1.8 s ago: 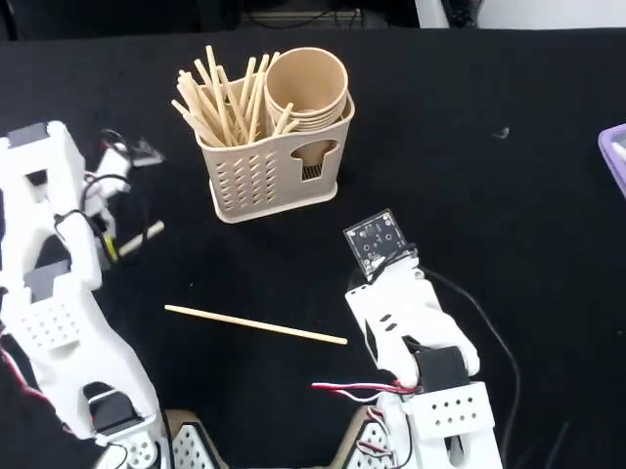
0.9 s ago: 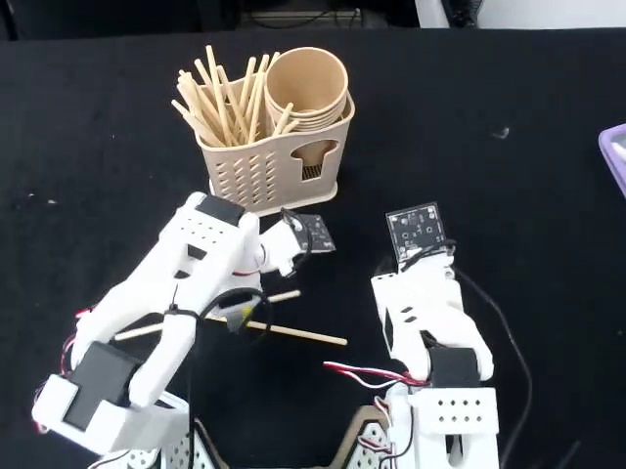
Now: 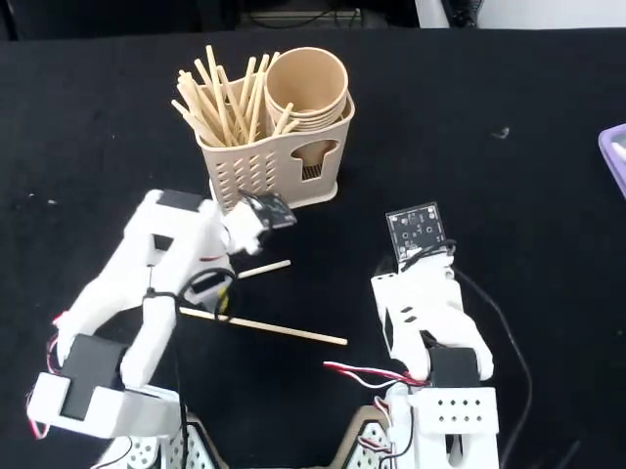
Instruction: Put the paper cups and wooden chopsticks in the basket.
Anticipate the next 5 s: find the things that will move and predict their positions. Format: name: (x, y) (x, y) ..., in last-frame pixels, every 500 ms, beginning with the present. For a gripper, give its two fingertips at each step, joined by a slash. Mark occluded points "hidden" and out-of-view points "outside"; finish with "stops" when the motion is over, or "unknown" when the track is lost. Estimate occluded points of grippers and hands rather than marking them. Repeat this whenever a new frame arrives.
wooden chopstick: (203, 285) (203, 285) (212, 286) (222, 322) (221, 312) (220, 317) (188, 250) (158, 121) (192, 75) (209, 100) (215, 132)
wooden chopstick: (255, 324) (255, 324) (256, 328) (257, 339) (257, 332) (248, 311) (215, 239) (155, 96) (182, 59) (203, 91) (211, 134)
left gripper: (221, 312)/(215, 284) (209, 310)/(206, 284) (220, 302)/(214, 283) (233, 348)/(227, 317) (232, 337)/(226, 308) (230, 327)/(225, 311) (203, 252)/(196, 243) (166, 91)/(150, 91) (184, 32)/(168, 37) (211, 45)/(190, 50) (172, 97)/(142, 107)
right gripper: (384, 259)/(396, 256) (384, 259)/(396, 256) (384, 259)/(396, 256) (384, 259)/(396, 256) (384, 259)/(396, 256) (384, 259)/(396, 256) (426, 245)/(438, 246) (433, 235)/(445, 237) (428, 236)/(440, 237) (421, 236)/(432, 237) (418, 236)/(430, 237)

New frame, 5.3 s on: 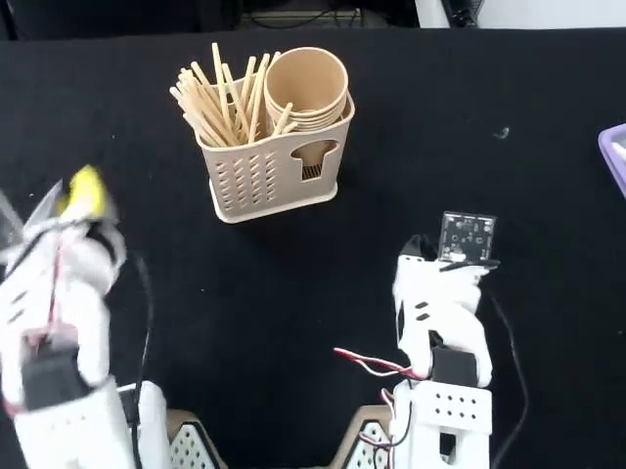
left gripper: (89, 166)/(62, 181) (106, 258)/(90, 260) (122, 281)/(108, 282) (135, 299)/(123, 299) stops
right gripper: (415, 235)/(426, 236) (401, 253)/(413, 253) (408, 278)/(419, 278) (413, 298)/(424, 298) stops

